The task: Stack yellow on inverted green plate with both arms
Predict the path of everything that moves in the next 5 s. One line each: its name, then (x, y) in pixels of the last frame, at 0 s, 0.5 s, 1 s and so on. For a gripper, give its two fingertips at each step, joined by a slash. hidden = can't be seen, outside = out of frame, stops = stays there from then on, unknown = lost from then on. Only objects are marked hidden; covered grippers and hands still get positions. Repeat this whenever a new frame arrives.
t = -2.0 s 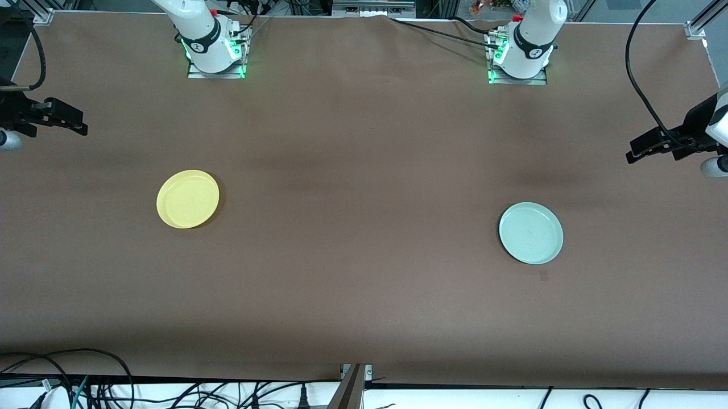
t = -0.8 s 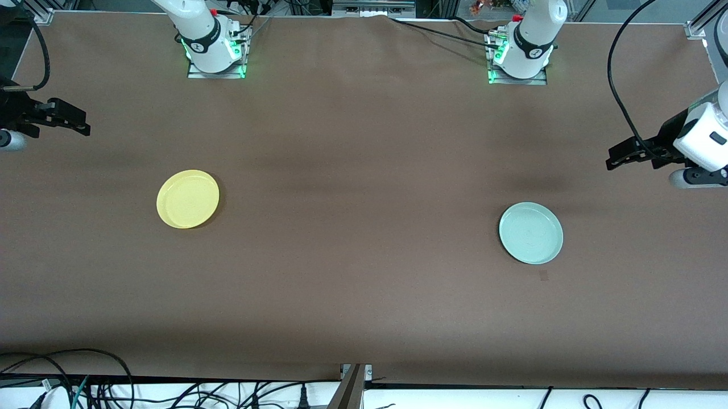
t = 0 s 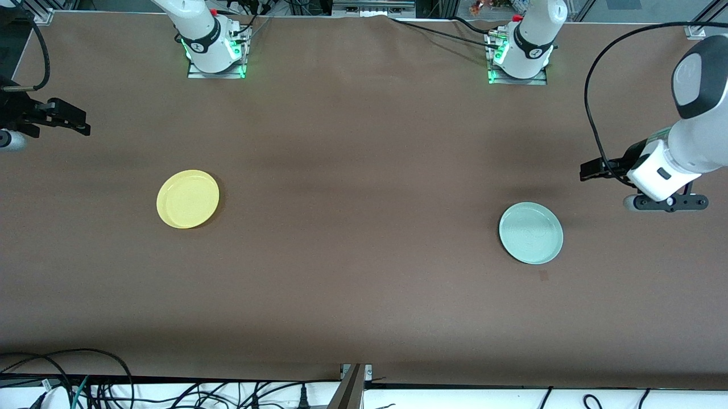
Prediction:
pale green plate: (531, 233) (531, 233) (531, 233) (531, 233) (531, 233) (531, 225) (529, 214) (494, 212) (446, 202) (412, 203) (398, 198)
robot's left gripper: (582, 177)/(622, 177) (560, 203)/(597, 204) (549, 214)/(581, 214) (547, 218)/(576, 218) (549, 224)/(565, 224) (557, 226)/(558, 227) (568, 220)/(570, 220) (528, 218)/(529, 218) (465, 199)/(465, 199) (424, 193)/(425, 193) (395, 183)/(395, 182)

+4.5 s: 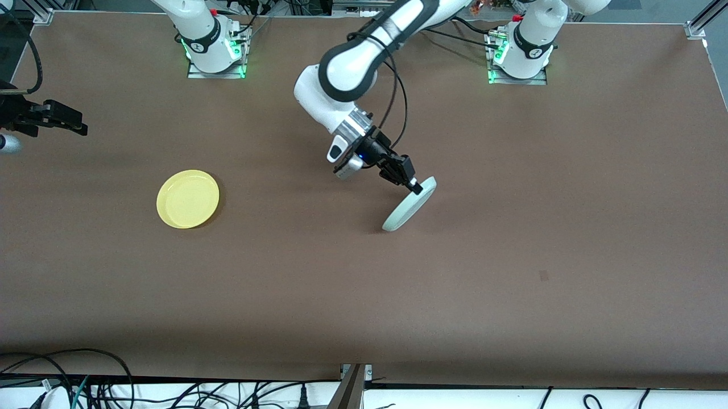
pale green plate: (409, 203) (397, 198) (384, 193) (372, 187) (361, 176) (349, 164) stops
robot's left gripper: (422, 192)/(422, 192) (393, 182)/(394, 182) (380, 173)/(380, 173) (375, 170)/(375, 169) (357, 158)/(360, 150) (326, 133)/(337, 125) (304, 135)/(322, 134) (298, 153)/(326, 155) (307, 170)/(341, 170) (381, 189)/(421, 189) (470, 170)/(512, 176)
robot's right gripper: (39, 132)/(84, 131) (39, 132)/(84, 131) (39, 132)/(84, 131) (39, 132)/(84, 131) (39, 132)/(84, 131) (39, 132)/(84, 131) (39, 132)/(84, 130) (33, 135)/(79, 135) (46, 145)/(89, 145) (94, 185)/(130, 185) (136, 197)/(165, 197)

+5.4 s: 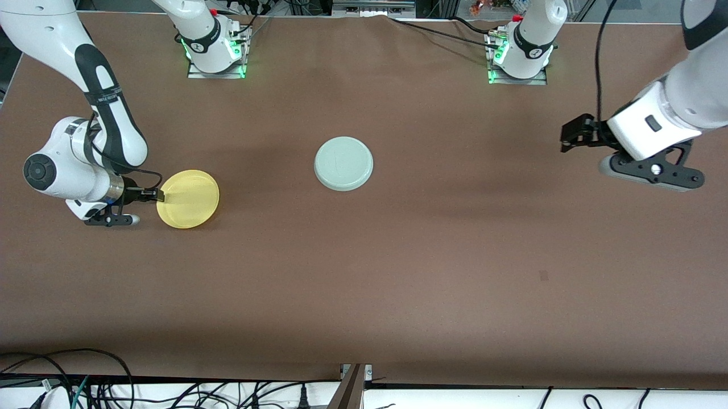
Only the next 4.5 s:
yellow plate: (188, 199) (209, 195) (231, 192) (273, 178) (330, 156) (341, 154) stops
robot's left gripper: (564, 147)/(611, 158) (589, 136)/(634, 144) (593, 135)/(638, 142) (595, 149)/(639, 155) stops
robot's right gripper: (145, 199)/(163, 199) (161, 200)/(162, 200) (189, 203)/(189, 203) (255, 185)/(255, 185) (307, 161)/(307, 160) (313, 165)/(314, 165) (310, 166)/(314, 164) (279, 167)/(308, 160) (159, 159)/(200, 161) (48, 159)/(93, 163)

